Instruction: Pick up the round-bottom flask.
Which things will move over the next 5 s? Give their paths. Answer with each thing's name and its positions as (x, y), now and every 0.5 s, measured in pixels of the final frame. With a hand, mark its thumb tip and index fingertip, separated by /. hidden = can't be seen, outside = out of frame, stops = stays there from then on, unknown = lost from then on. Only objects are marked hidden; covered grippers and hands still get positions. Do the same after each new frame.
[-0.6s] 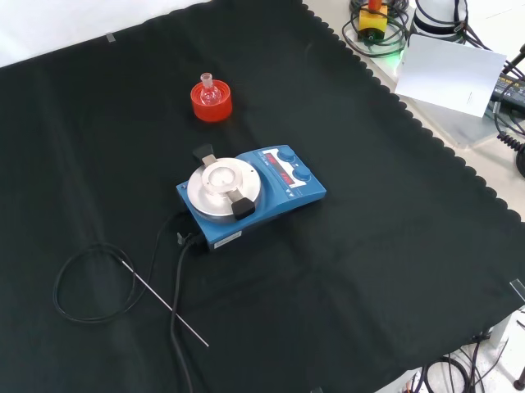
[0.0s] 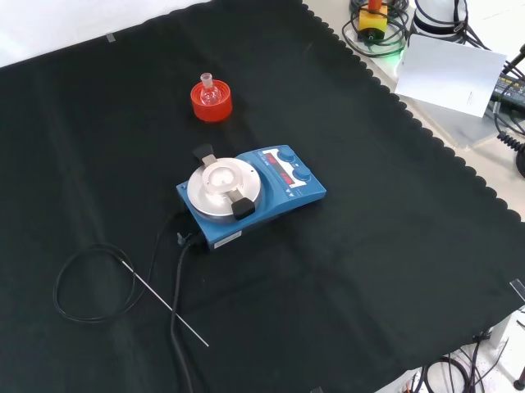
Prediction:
white five-fingered robot hand: outside outside outside outside (219, 39)/(180, 31) (220, 46)/(181, 37) (221, 58)/(181, 47) (223, 71)/(185, 63) (224, 78)/(186, 71) (222, 81)/(187, 74) (220, 82)/(189, 76)

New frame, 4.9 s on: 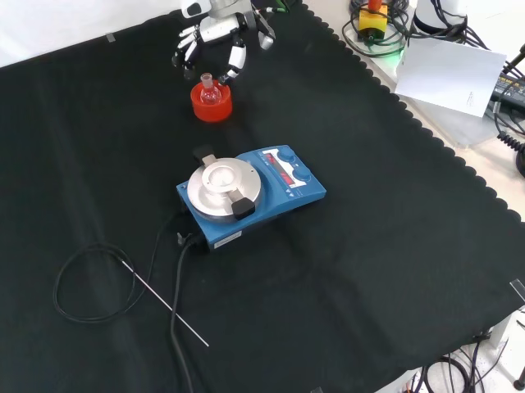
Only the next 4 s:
small glass round-bottom flask: (210, 91) (210, 91) (210, 91) (210, 91) (209, 91) (209, 90) (206, 87) (209, 78) (212, 70)
white five-fingered robot hand: (221, 82)/(189, 76) (218, 82)/(190, 77) (216, 82)/(191, 77) (215, 83)/(193, 78) (214, 85)/(194, 79) (214, 85)/(195, 79) (214, 80)/(194, 75) (216, 72)/(196, 66) (219, 63)/(198, 58)

